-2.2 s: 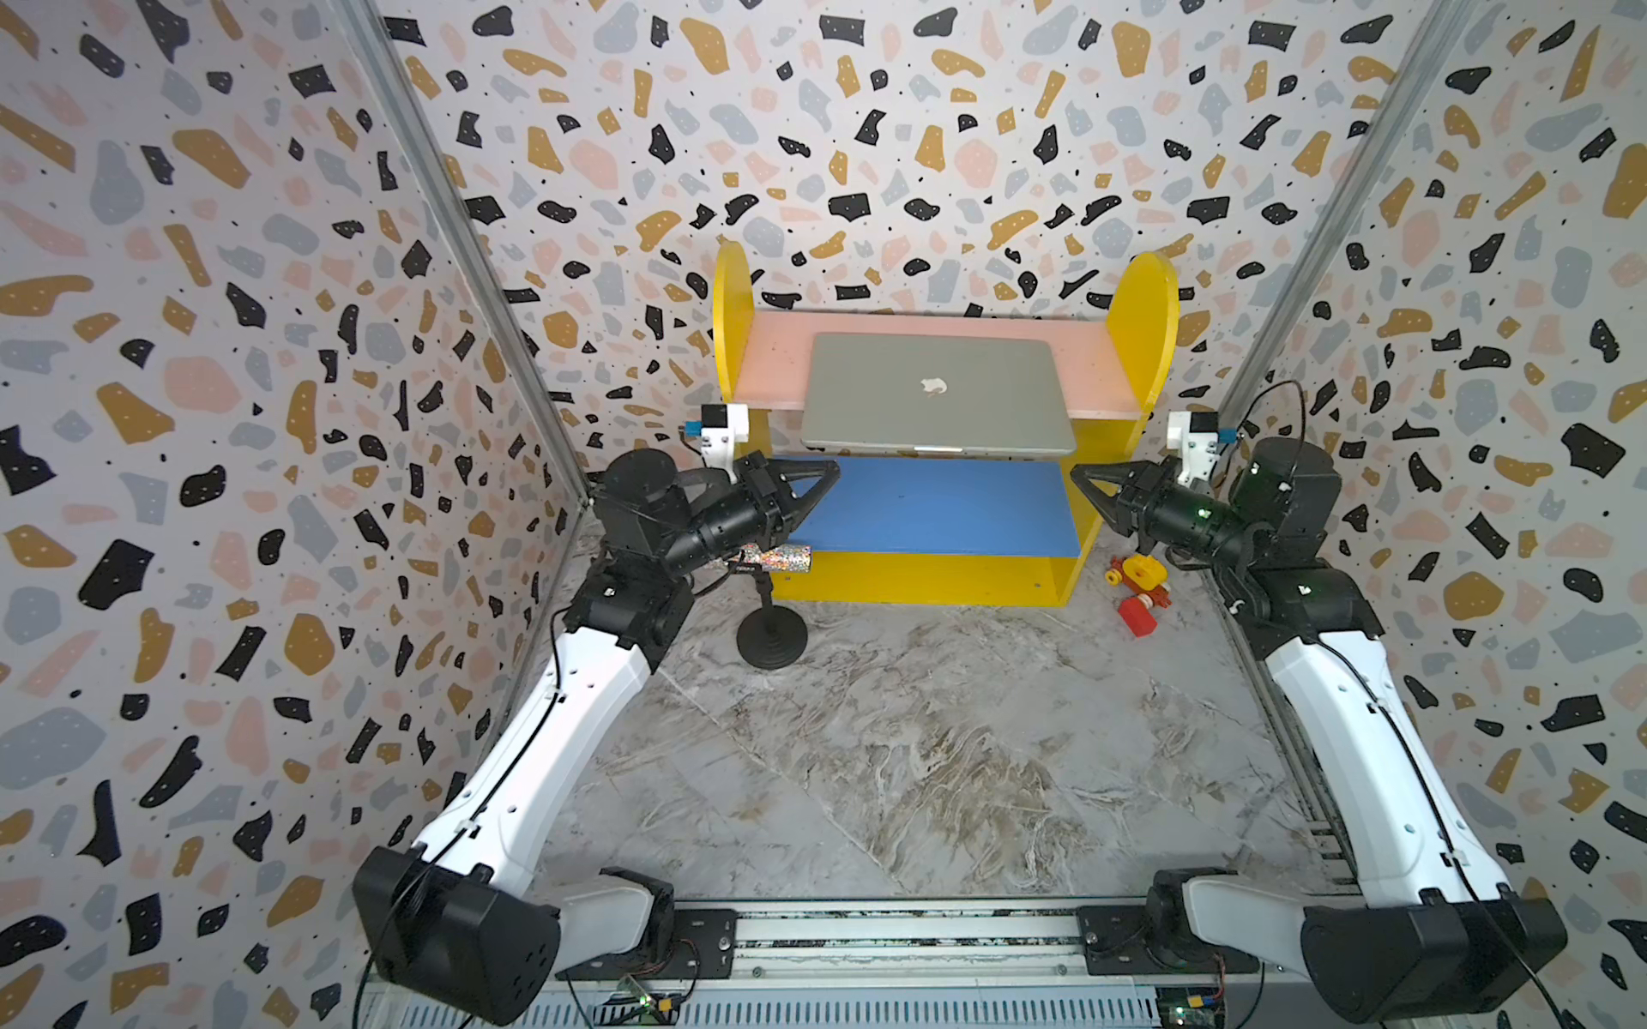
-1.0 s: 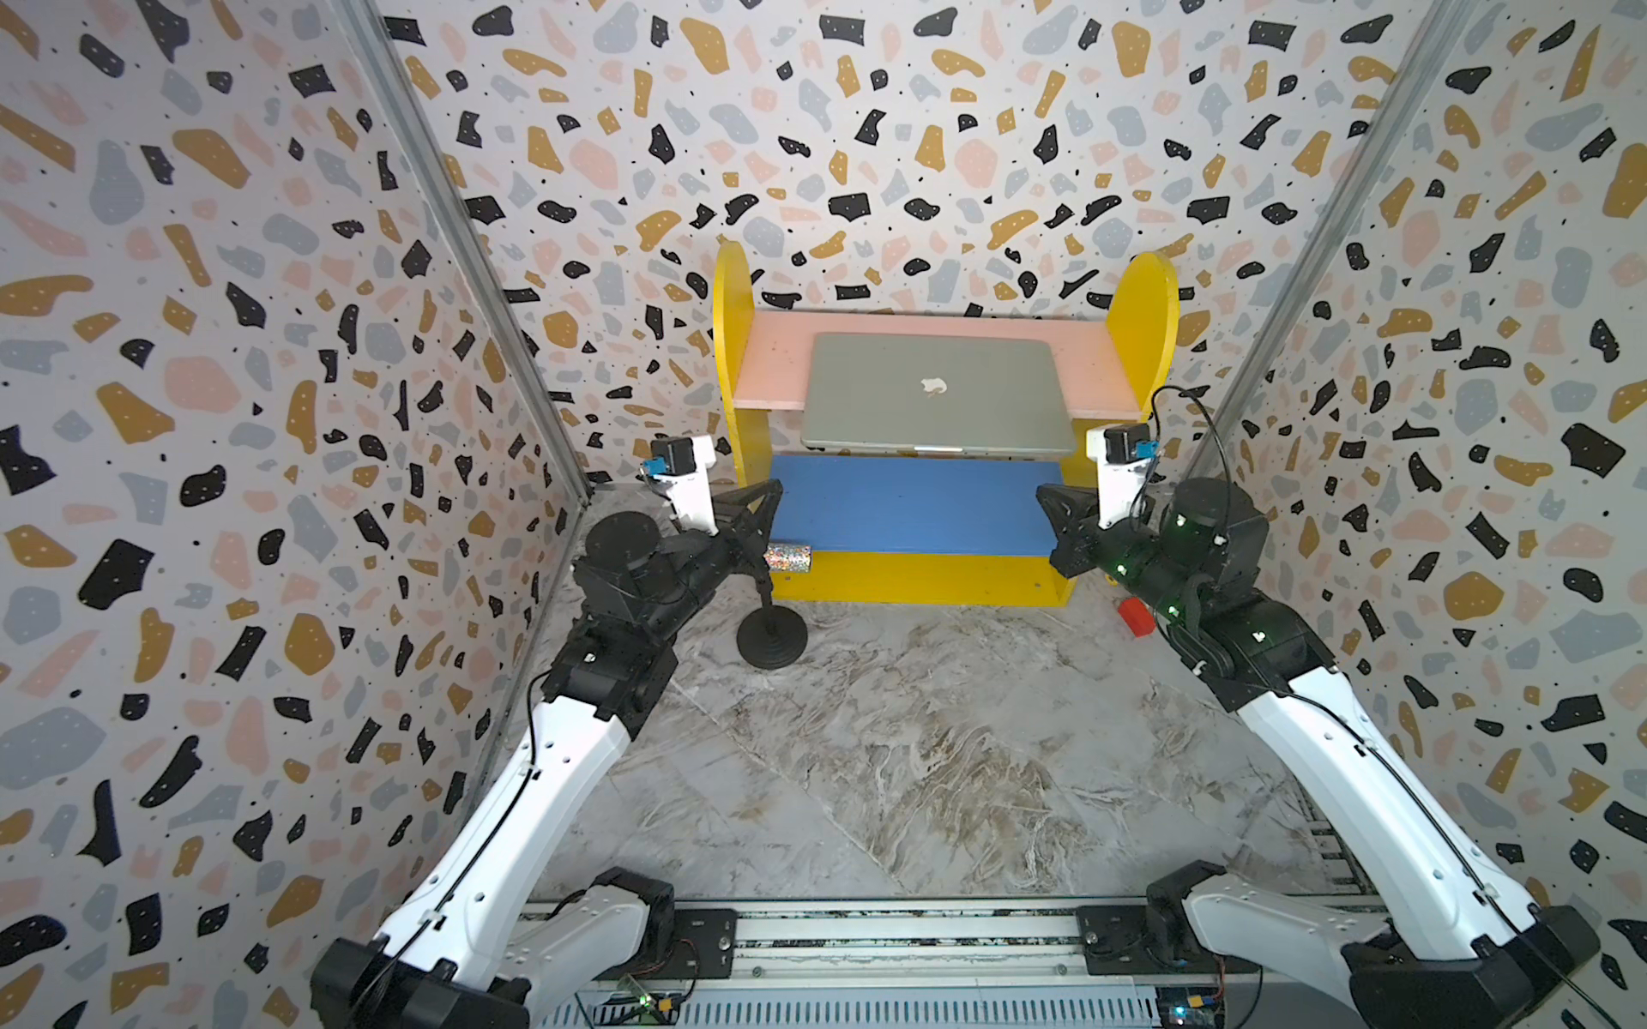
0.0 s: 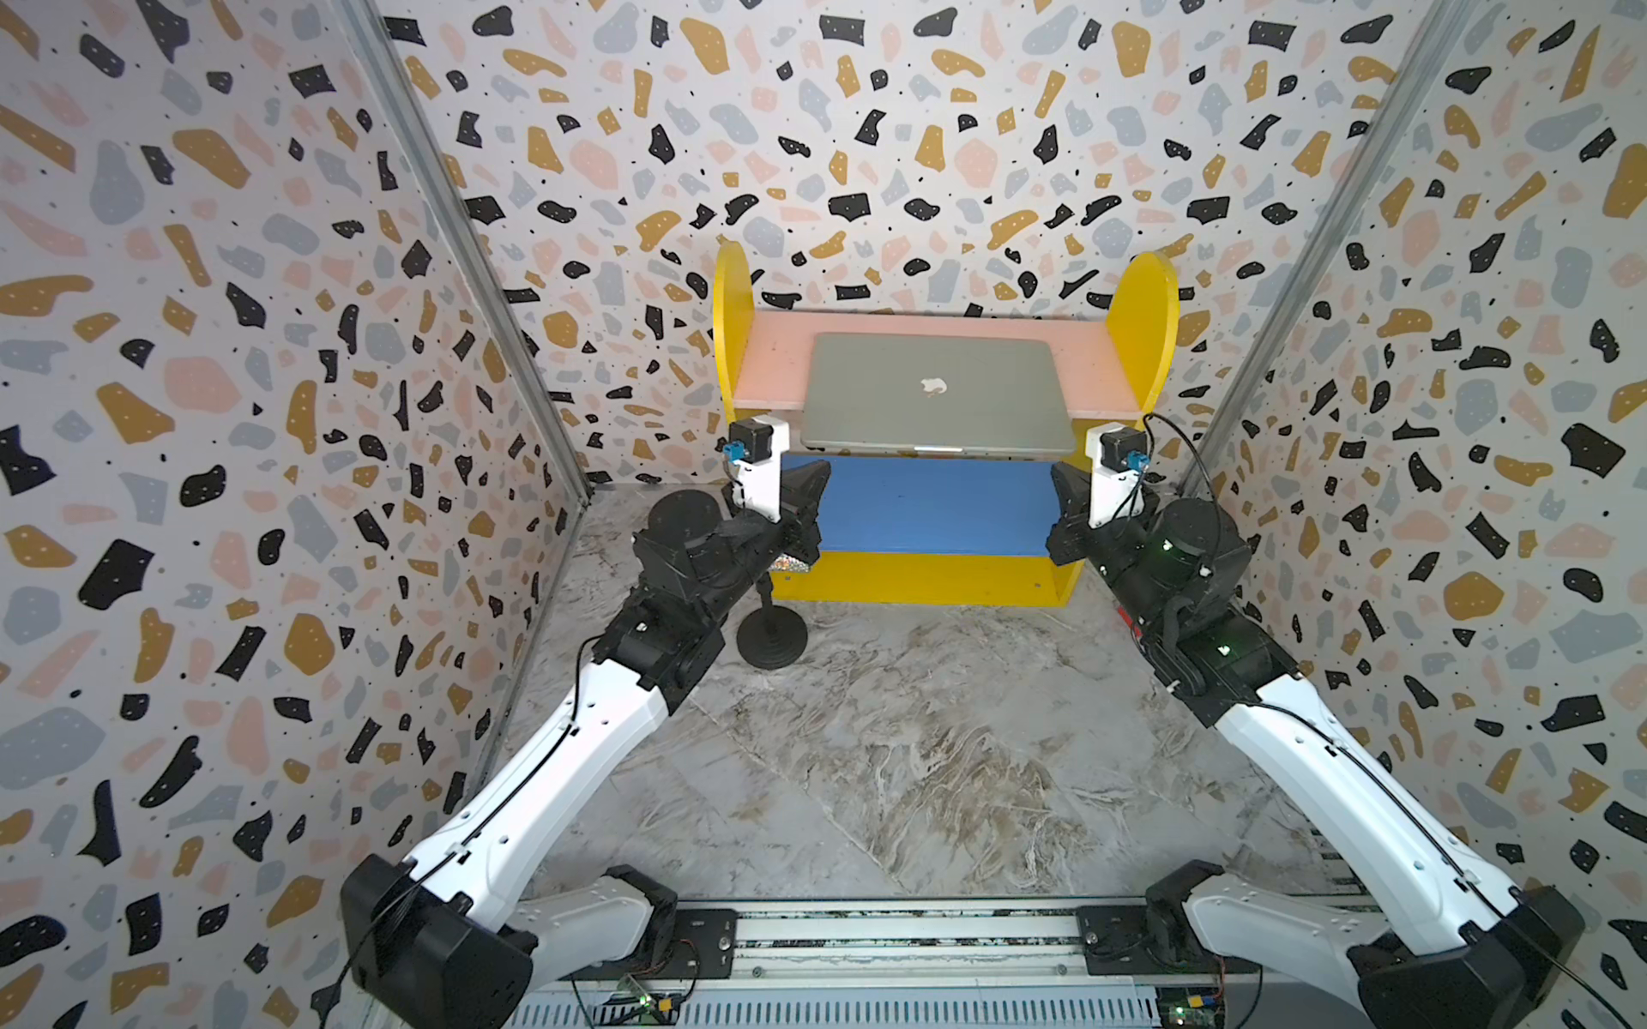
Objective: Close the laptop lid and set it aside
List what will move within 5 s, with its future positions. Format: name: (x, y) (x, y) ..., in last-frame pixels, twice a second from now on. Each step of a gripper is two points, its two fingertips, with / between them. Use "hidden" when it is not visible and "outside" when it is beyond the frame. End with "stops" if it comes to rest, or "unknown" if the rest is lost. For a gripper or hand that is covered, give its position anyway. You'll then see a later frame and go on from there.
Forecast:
robot's left gripper: (824, 465)/(827, 466) (832, 461)/(834, 461) (837, 453)/(839, 454) (840, 450)/(842, 451) (840, 449)/(843, 450) (841, 447)/(843, 447) (842, 437)/(845, 438) (843, 431)/(846, 432) (846, 428)/(848, 428) (851, 420)/(853, 421) (855, 416)/(857, 416)
robot's right gripper: (1056, 467)/(1058, 467) (1047, 460)/(1049, 459) (1039, 456)/(1041, 455) (1038, 454)/(1040, 453) (1057, 443)/(1059, 442) (1049, 446)/(1051, 446) (1048, 441)/(1050, 440) (1049, 429)/(1051, 429) (1050, 418)/(1052, 418) (1053, 409)/(1055, 408) (1052, 399)/(1054, 398)

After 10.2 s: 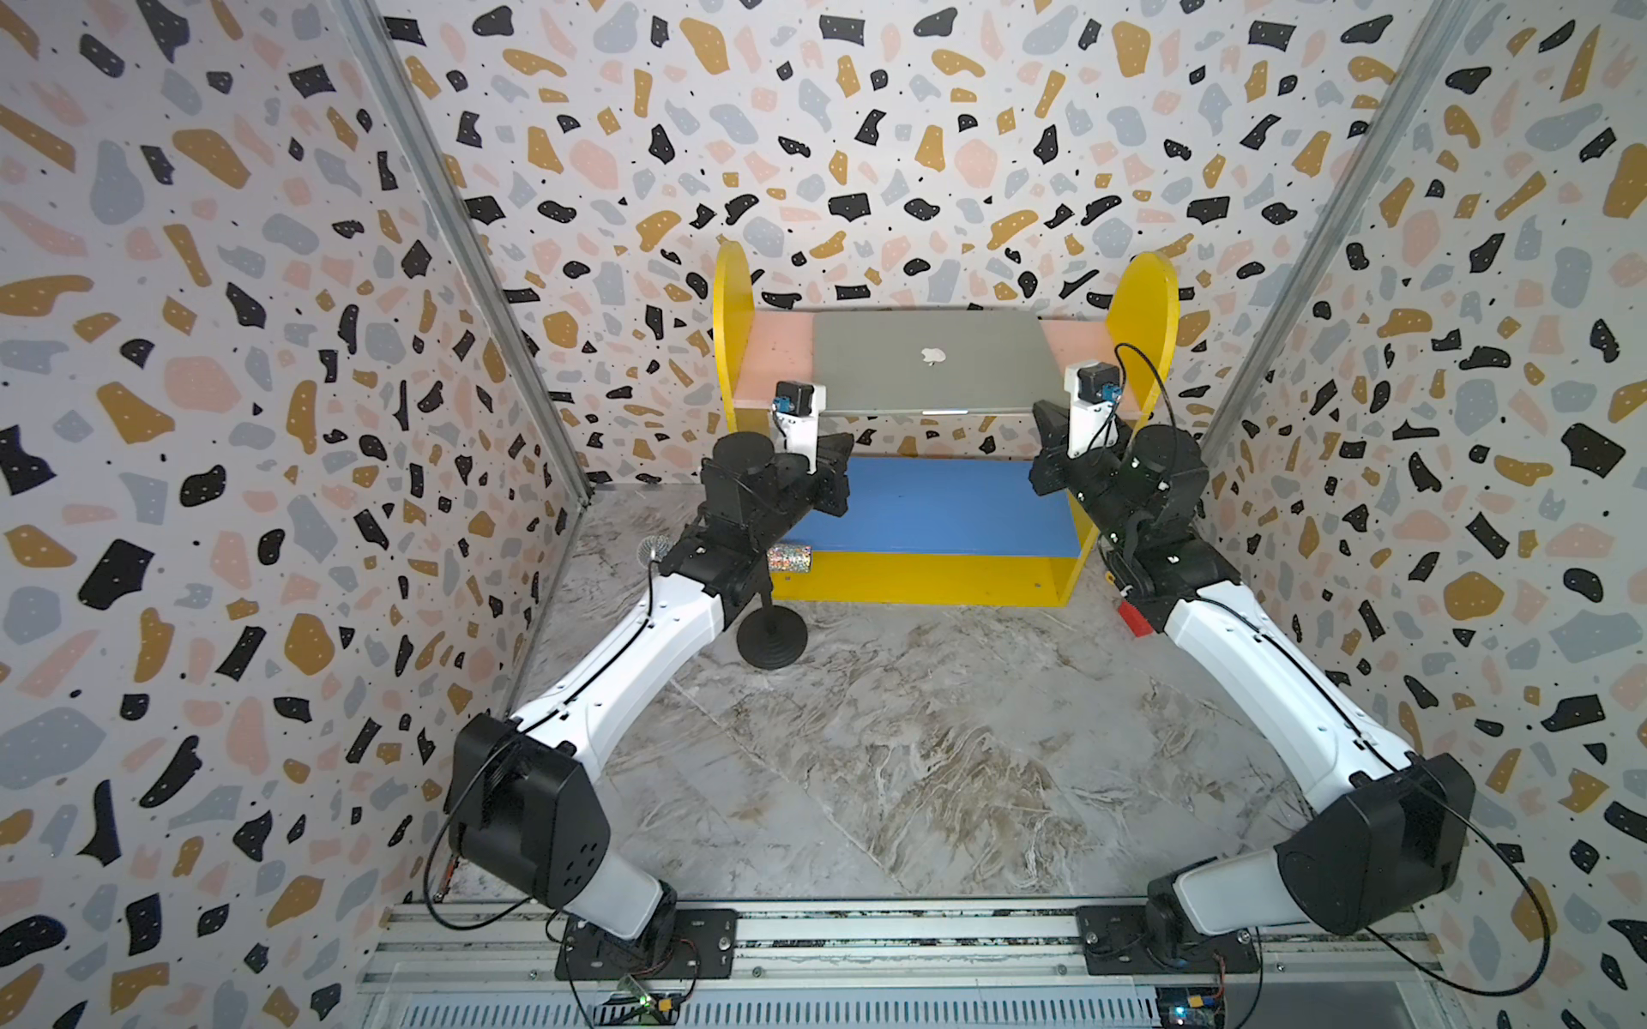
robot's left gripper: (851, 438)/(856, 439) (853, 428)/(855, 428) (854, 423)/(856, 423) (852, 415)/(856, 416) (854, 408)/(858, 409) (852, 403)/(856, 404) (851, 401)/(856, 403) (850, 400)/(856, 401) (817, 400)/(827, 403) (738, 470)/(811, 485) (686, 580)/(762, 584)
robot's right gripper: (1041, 405)/(1043, 404) (1042, 403)/(1044, 402) (1043, 402)/(1045, 402) (1043, 401)/(1045, 401) (1043, 402)/(1044, 401) (1042, 401)/(1044, 400) (1041, 396)/(1043, 396) (1042, 394)/(1044, 394) (1067, 411)/(1069, 411) (1076, 500)/(1130, 487) (1078, 606)/(1157, 592)

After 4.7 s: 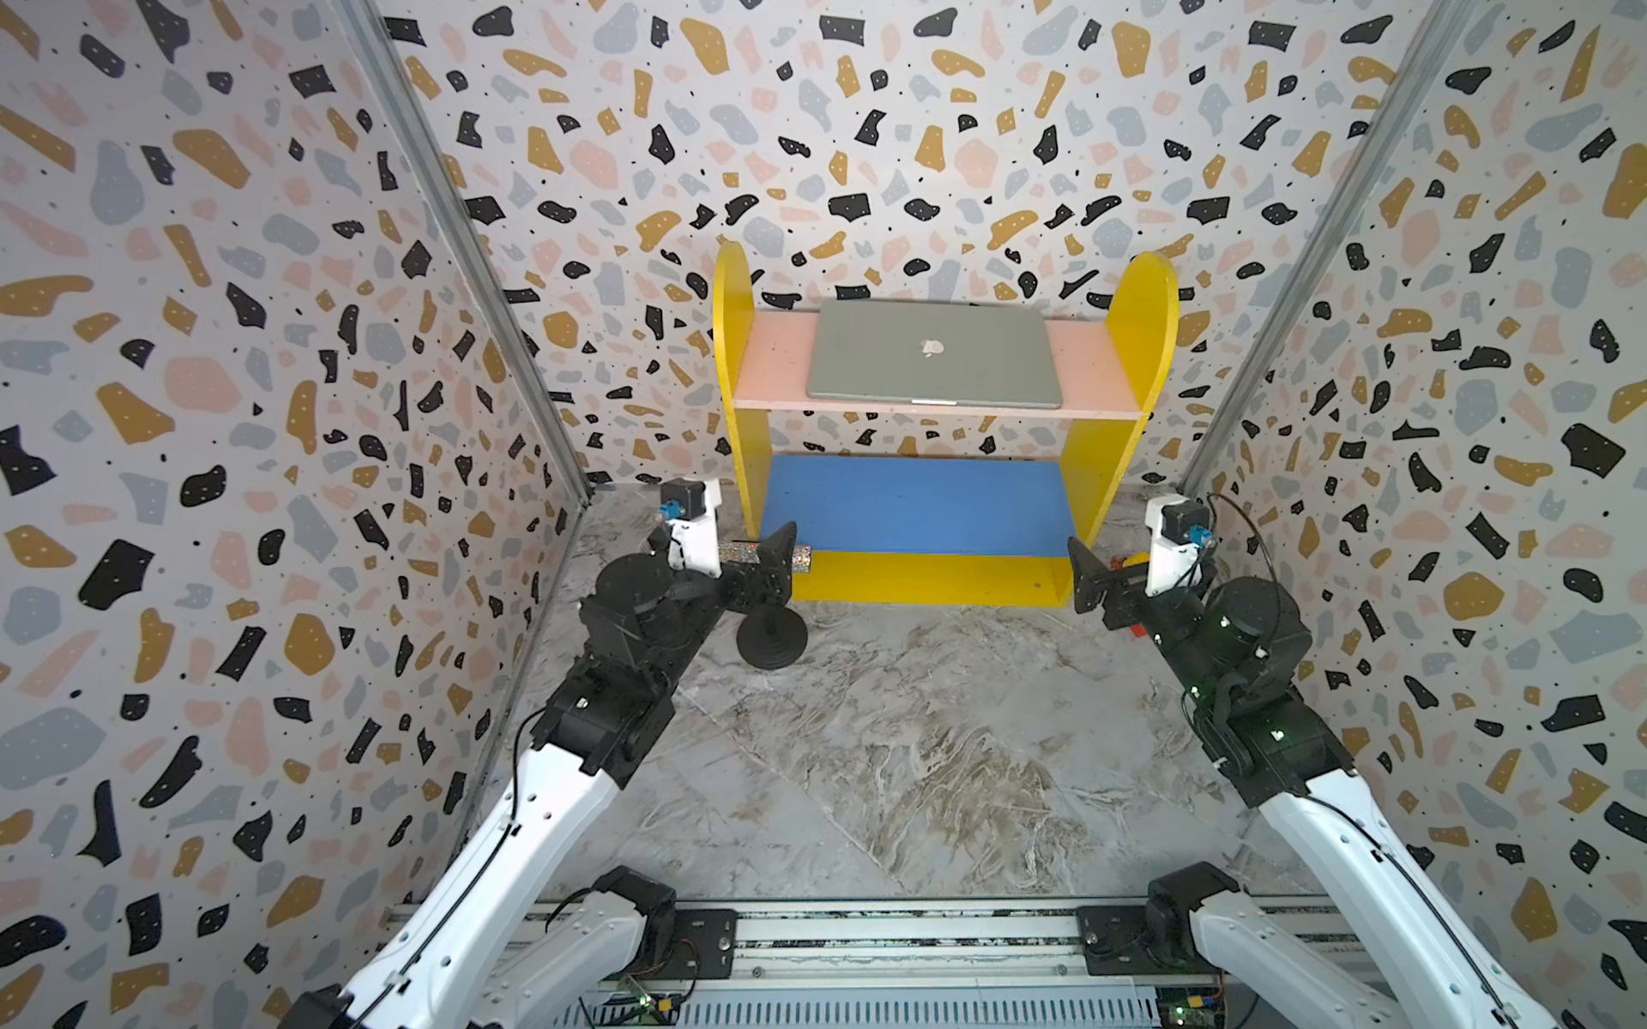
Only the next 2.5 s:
robot's left gripper: (715, 512)/(792, 525) (675, 614)/(750, 615) (653, 657)/(724, 656) (659, 647)/(726, 648) stops
robot's right gripper: (1073, 539)/(1152, 521) (1081, 647)/(1157, 638) (1080, 653)/(1153, 651) (1084, 621)/(1154, 621) (1085, 631)/(1153, 631) (1089, 637)/(1155, 639)

